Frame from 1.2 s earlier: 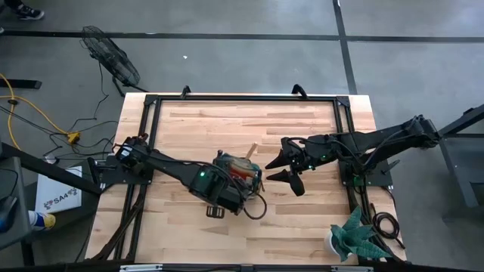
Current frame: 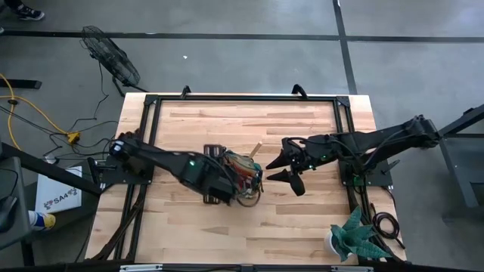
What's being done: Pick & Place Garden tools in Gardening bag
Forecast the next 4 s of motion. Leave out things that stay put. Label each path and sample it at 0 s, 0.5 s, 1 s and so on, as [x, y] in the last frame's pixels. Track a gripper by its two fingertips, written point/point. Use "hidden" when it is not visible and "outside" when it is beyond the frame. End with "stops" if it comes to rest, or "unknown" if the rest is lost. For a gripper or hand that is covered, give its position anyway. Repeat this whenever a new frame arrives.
robot's left gripper: [221, 166]/[221, 176] [224, 145]/[226, 156] [216, 150]/[219, 158] [209, 139]/[212, 145] [200, 135]/[203, 140] [192, 129]/[195, 134] [185, 129]/[188, 135] [192, 151]/[191, 158] [192, 152]/[192, 159]
robot's right gripper: [267, 179]/[266, 170] [287, 164]/[289, 155] [303, 153]/[303, 147] [303, 145]/[303, 140] [302, 143]/[303, 139] [303, 140]/[305, 136] [309, 136]/[309, 133] [311, 126]/[311, 122] [309, 125]/[310, 122]

